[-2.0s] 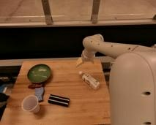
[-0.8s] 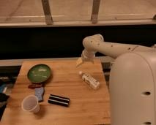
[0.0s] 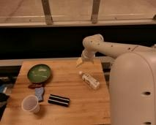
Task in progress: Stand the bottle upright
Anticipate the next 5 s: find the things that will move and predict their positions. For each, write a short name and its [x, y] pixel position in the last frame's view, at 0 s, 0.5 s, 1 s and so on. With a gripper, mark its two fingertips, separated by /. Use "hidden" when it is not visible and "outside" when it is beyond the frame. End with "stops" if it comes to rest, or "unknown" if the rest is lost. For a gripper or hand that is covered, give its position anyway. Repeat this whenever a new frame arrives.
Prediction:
robot's right gripper: [77, 67]/[91, 63] [77, 67]/[91, 63] [78, 73]/[91, 68] [78, 74]/[90, 68] [77, 77]/[89, 71] [78, 78]/[90, 73] [77, 78]/[89, 73] [76, 78]/[87, 73] [76, 78]/[87, 73] [76, 79]/[87, 74] [80, 78]/[84, 76]

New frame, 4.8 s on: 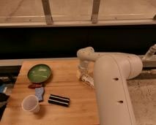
white labeled plastic bottle: [88, 81] [88, 82] [91, 80] [92, 74] [90, 71] [90, 71] [89, 70] stops
robot's right gripper: [78, 79]/[85, 75] [81, 77]/[82, 76] [83, 72]/[84, 71] [83, 65]/[84, 65] [82, 61]/[83, 61] [82, 60]/[83, 60] stops

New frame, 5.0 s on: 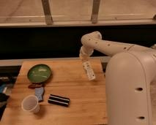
white labeled plastic bottle: [88, 70] [88, 68] [87, 67] [85, 64] [85, 61] [84, 60] [84, 60] [83, 60] [82, 59] [81, 60] [79, 60]
robot's right gripper: [82, 59]/[83, 59] [81, 58]/[82, 58] [80, 56]/[81, 55] [79, 54]/[80, 53] [78, 51]/[79, 51] [79, 50]/[80, 50] [79, 50]/[80, 50] [79, 50]/[79, 49] [78, 49]/[79, 49] [76, 49]/[77, 49] [74, 50]/[74, 49]

